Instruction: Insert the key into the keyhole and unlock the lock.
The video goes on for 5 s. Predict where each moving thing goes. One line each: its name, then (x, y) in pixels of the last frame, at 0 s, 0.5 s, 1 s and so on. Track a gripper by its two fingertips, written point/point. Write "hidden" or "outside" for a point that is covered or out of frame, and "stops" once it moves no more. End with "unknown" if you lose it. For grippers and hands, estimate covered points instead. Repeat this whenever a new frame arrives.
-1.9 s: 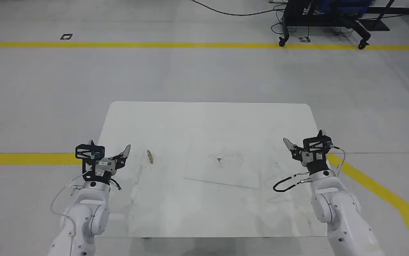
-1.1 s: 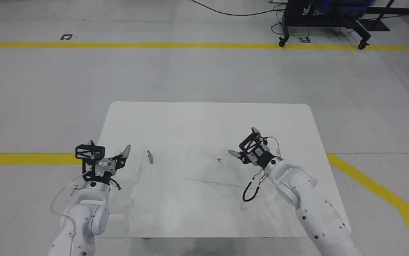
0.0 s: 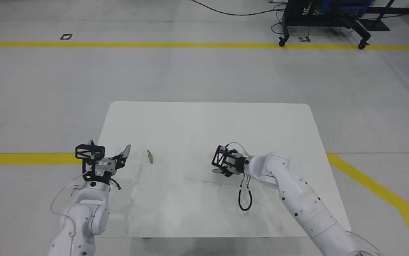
small silver key: (219, 159) hidden hidden (219, 160) (220, 158) (222, 154) (226, 151) (227, 151) (226, 150) (213, 149) (217, 140)
robot's left gripper: (92, 142)/(133, 147) (92, 142)/(133, 147) (92, 142)/(133, 147) (92, 142)/(133, 147) (135, 116)/(174, 142) (188, 119)/(208, 152) (194, 128)/(208, 159) (180, 113)/(206, 140) (177, 115)/(200, 135) (202, 122)/(197, 137) (212, 135)/(211, 149)
robot's right gripper: (213, 173)/(223, 147) (217, 159)/(217, 159) (219, 158)/(219, 158) (219, 159)/(219, 159) (217, 156)/(218, 156) (221, 153)/(221, 153) (227, 148)/(227, 148) (228, 150)/(228, 150) (237, 146)/(237, 145) (216, 146)/(216, 146) (219, 138)/(219, 137)

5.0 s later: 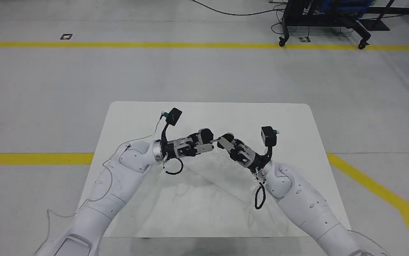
small silver key: (217, 140) (217, 142) (216, 142) (214, 138) (211, 134) (214, 143) (217, 152) (225, 154) (238, 146) (252, 138) (258, 134)
robot's left gripper: (212, 135)/(211, 149) (215, 139)/(215, 148) (215, 143)/(215, 145) (214, 140)/(214, 140) (207, 131)/(207, 132) (210, 146)/(210, 146) (216, 156)/(216, 156) (217, 157)/(217, 157) (217, 158)/(217, 159) (206, 137)/(208, 157) (185, 124)/(207, 153)
robot's right gripper: (219, 138)/(219, 137) (219, 140)/(219, 139) (220, 140)/(220, 140) (218, 142)/(218, 139) (222, 155)/(221, 135) (224, 167)/(227, 143) (223, 163)/(223, 153) (222, 164)/(222, 154) (220, 158)/(220, 157) (237, 145)/(237, 145) (263, 135)/(263, 135)

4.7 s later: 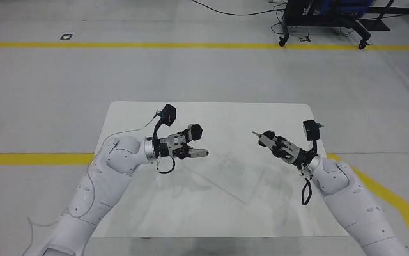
brass padlock: hidden hidden hidden (150, 157) (150, 157) (150, 156) (151, 156) (151, 156) (151, 156) (151, 155) (167, 146)
robot's left gripper: (202, 130)/(206, 155) (151, 133)/(182, 155) (136, 153)/(169, 167) (141, 152)/(162, 156) (149, 156)/(150, 156) (151, 153)/(151, 153) (153, 154)/(154, 155) (150, 154)/(155, 156) (150, 153)/(157, 155) (152, 155)/(152, 155) (181, 145)/(182, 145)

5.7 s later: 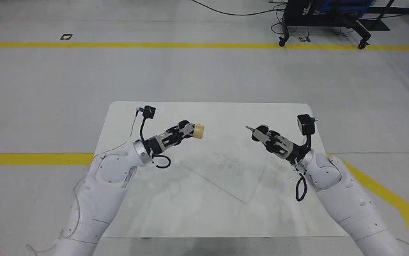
small silver key: (251, 129) (240, 120) (210, 135) (205, 136) (215, 127) (236, 108) (221, 114) (213, 128) (220, 133) (231, 135) (241, 138)
brass padlock: (196, 131) (196, 122) (212, 118) (213, 122) (213, 122) (215, 129) (219, 148) (217, 150) (216, 142) (214, 132) (213, 123)
robot's left gripper: (193, 126)/(194, 126) (193, 117)/(193, 117) (209, 115)/(209, 114) (210, 118)/(210, 117) (211, 122)/(211, 122) (213, 130)/(213, 129) (219, 157)/(219, 157) (217, 152)/(217, 152) (210, 131)/(210, 131) (215, 122)/(215, 121) (216, 113)/(216, 113)
robot's right gripper: (253, 131)/(253, 130) (242, 122)/(242, 122) (214, 136)/(214, 136) (208, 137)/(208, 137) (217, 124)/(217, 124) (237, 110)/(237, 110) (223, 115)/(223, 115) (215, 132)/(215, 131) (224, 128)/(224, 128) (230, 126)/(230, 126) (245, 140)/(245, 140)

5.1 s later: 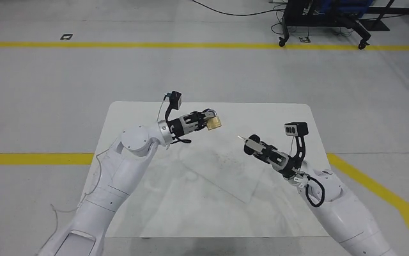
small silver key: (243, 138) (241, 138) (239, 139) (234, 141) (224, 145) (221, 145) (222, 144) (223, 144) (222, 142) (220, 139) (219, 137)
brass padlock: (213, 121) (214, 125) (216, 128) (216, 132) (216, 135) (216, 136) (216, 136) (216, 136) (217, 136) (216, 135) (214, 132)
robot's left gripper: (216, 113)/(216, 113) (219, 121)/(219, 121) (219, 120)/(219, 120) (219, 129)/(219, 129) (218, 131)/(218, 131) (219, 132)/(219, 132) (218, 131)/(218, 131) (219, 132)/(219, 132) (220, 133)/(220, 132) (220, 132)/(220, 132) (217, 128)/(217, 128)
robot's right gripper: (245, 140)/(245, 140) (235, 142)/(235, 142) (248, 135)/(248, 135) (229, 148)/(229, 148) (222, 148)/(222, 147) (222, 145)/(222, 145) (224, 144)/(224, 144) (223, 144)/(223, 144) (221, 143)/(221, 142) (222, 140)/(222, 139) (217, 161)/(230, 128)

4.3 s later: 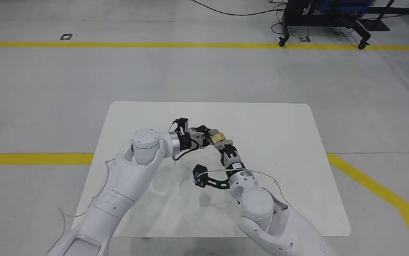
small silver key: (221, 140) (219, 138) (219, 136) (226, 135) (234, 135) (237, 129) (239, 132) (242, 142) (234, 139) (226, 137) (222, 135)
brass padlock: (217, 136) (215, 133) (214, 132) (220, 134) (226, 136) (228, 132) (229, 134) (231, 143) (226, 137) (220, 131) (217, 127)
robot's left gripper: (221, 133)/(221, 133) (218, 130)/(218, 130) (216, 127)/(216, 127) (224, 132)/(224, 132) (228, 139)/(228, 139) (225, 128)/(225, 128) (228, 142)/(229, 142) (230, 143)/(230, 143) (226, 134)/(226, 134) (220, 122)/(220, 122) (219, 121)/(219, 121)
robot's right gripper: (222, 141)/(222, 141) (220, 152)/(224, 130) (225, 167)/(250, 130) (227, 166)/(228, 163) (225, 153)/(225, 153) (230, 150)/(230, 149) (250, 155)/(271, 126) (234, 168)/(248, 134) (231, 164)/(240, 142) (226, 163)/(251, 131) (217, 149)/(225, 136)

